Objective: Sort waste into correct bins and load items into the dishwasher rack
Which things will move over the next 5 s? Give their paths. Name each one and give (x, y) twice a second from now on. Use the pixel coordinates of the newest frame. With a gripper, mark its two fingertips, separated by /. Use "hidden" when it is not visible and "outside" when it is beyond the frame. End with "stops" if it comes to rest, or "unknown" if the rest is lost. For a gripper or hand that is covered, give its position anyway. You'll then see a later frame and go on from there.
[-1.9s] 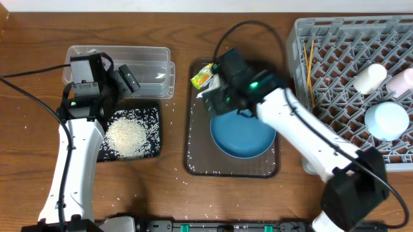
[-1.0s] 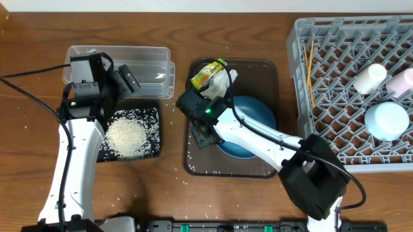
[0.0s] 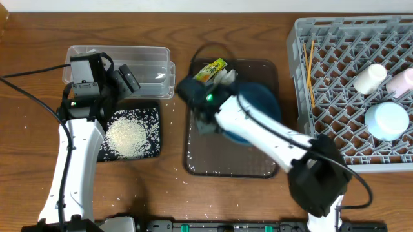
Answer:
dark blue plate: (250, 113) (300, 54) (317, 28) (310, 26) (312, 26) (324, 28) (338, 45) (338, 59) (338, 59) (336, 63) (337, 64)
right gripper: (214, 128)/(222, 123) (279, 56)/(286, 53) (305, 24)/(311, 22) (305, 20)/(310, 17) (312, 18)/(316, 14) (327, 21)/(331, 17) (358, 27)/(357, 20) (364, 34)/(359, 24) (348, 40)/(343, 31) (316, 52)/(311, 43) (279, 55)/(276, 43)

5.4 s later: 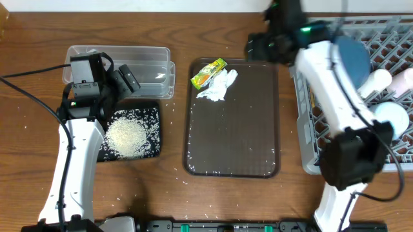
crumpled white napkin: (217, 86) (217, 86) (217, 86) (217, 86) (217, 86) (218, 86) (221, 81) (223, 73) hidden (134, 74) (133, 77)
left gripper: (137, 87)/(128, 93) (137, 87)/(128, 93) (157, 84)/(152, 93) (195, 80)/(204, 93) (208, 83)/(228, 92) (212, 86)/(227, 94) (217, 83)/(225, 87) (190, 69)/(197, 73) (134, 57)/(148, 63) (144, 48)/(163, 55) (190, 59)/(209, 68)
right gripper: (249, 57)/(248, 43) (316, 45)/(314, 33) (369, 40)/(365, 31) (389, 43)/(383, 36) stops

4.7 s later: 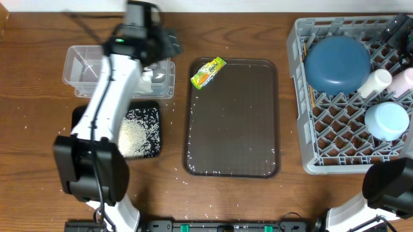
yellow-green snack wrapper: (208, 73) hidden hidden hidden hidden (147, 61) (128, 72) hidden hidden (113, 81) (113, 81)
left gripper: (159, 44)/(177, 50) (211, 68)/(231, 79) (210, 71)/(225, 81) (208, 74)/(220, 83) (184, 66)/(194, 74) (155, 57)/(163, 62) (119, 61)/(126, 65) (133, 63)/(128, 72) (142, 96)/(133, 106) (144, 127)/(142, 139) (140, 123)/(152, 140)

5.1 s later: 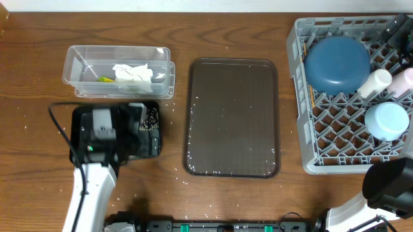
left gripper: (139, 122)/(154, 140) (133, 132)/(158, 145) (128, 132)/(159, 141) (117, 131)/(150, 134) (106, 131)/(141, 129) stops

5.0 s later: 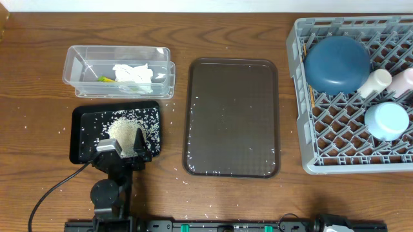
right gripper: outside (390, 115)/(410, 86) (337, 97)/(386, 101) (309, 123)/(351, 121) (304, 129)/(344, 127) (300, 132)/(339, 131) stops

